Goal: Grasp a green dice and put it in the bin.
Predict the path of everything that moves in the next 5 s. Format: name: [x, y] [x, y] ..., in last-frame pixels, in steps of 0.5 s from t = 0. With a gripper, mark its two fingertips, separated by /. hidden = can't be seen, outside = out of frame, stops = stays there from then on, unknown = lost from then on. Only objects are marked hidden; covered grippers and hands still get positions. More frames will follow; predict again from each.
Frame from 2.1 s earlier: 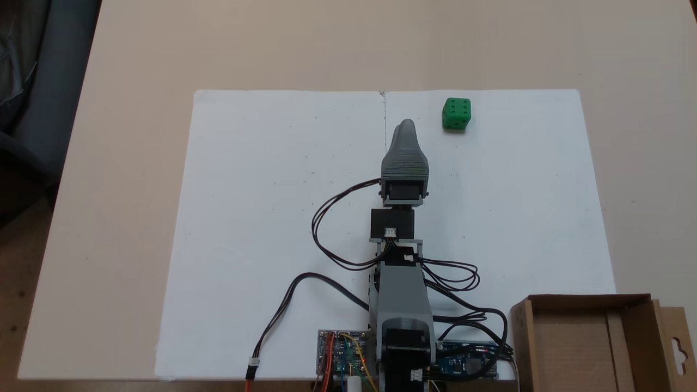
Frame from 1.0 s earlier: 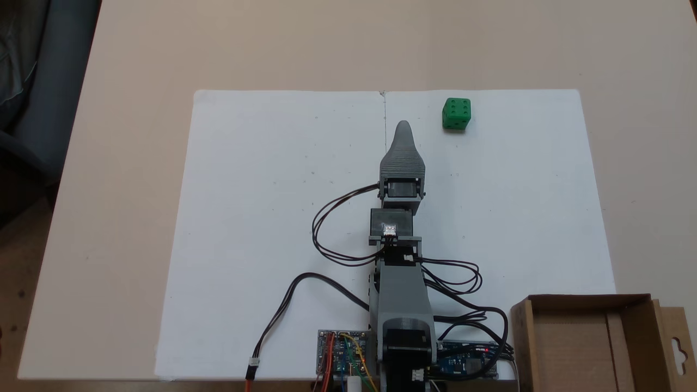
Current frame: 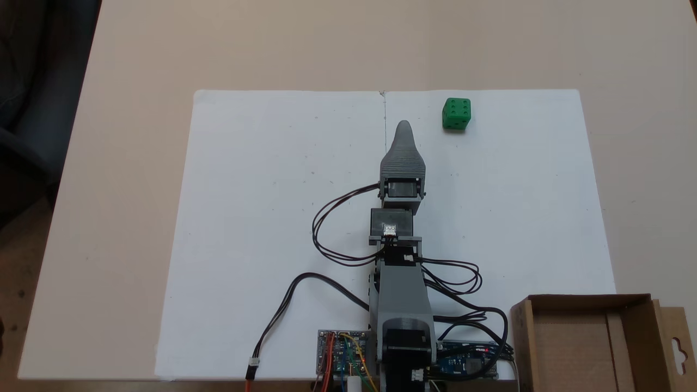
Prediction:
gripper: [404, 122]/[402, 128] [404, 121]/[402, 128] [407, 106]/[404, 114] [424, 66]/[420, 74] [449, 14]/[445, 23] [455, 28]/[450, 44] [457, 83]/[453, 100] [466, 93]/[461, 115] [470, 91]/[463, 118] stops

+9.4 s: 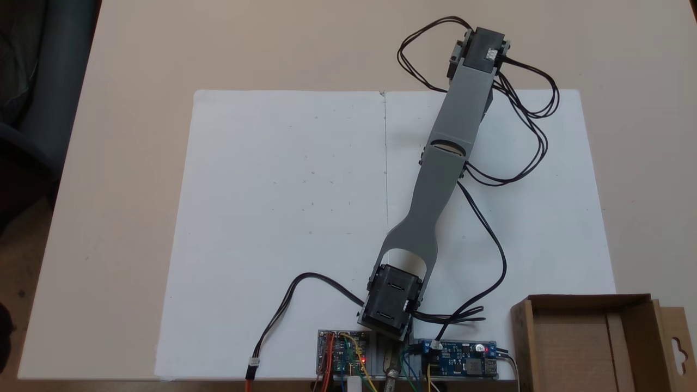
gripper: [463, 94]/[453, 128] [464, 96]/[454, 128] [465, 98]/[455, 128] [462, 100]/[454, 127] [460, 102]/[452, 126] [457, 103]/[451, 125] [468, 95]/[461, 118] [486, 99]/[477, 122] [531, 151]/[513, 170] [588, 237]/[562, 245] [615, 309]/[587, 308]

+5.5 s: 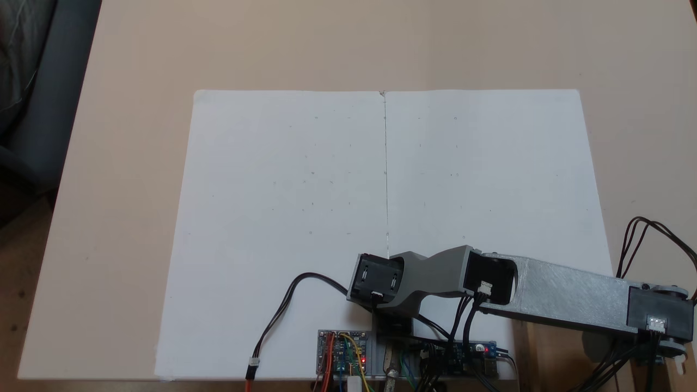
green dice: hidden [600, 356] [590, 373] [586, 380] stops
gripper: [612, 348]/[586, 344] [623, 350]/[585, 341] [664, 244]/[623, 253] [607, 101]/[579, 126] [477, 23]/[468, 45] [423, 0]/[419, 7] [420, 10]/[416, 18] [420, 26]/[417, 35] [416, 56]/[412, 64] [412, 94]/[404, 104] [406, 117]/[399, 123]

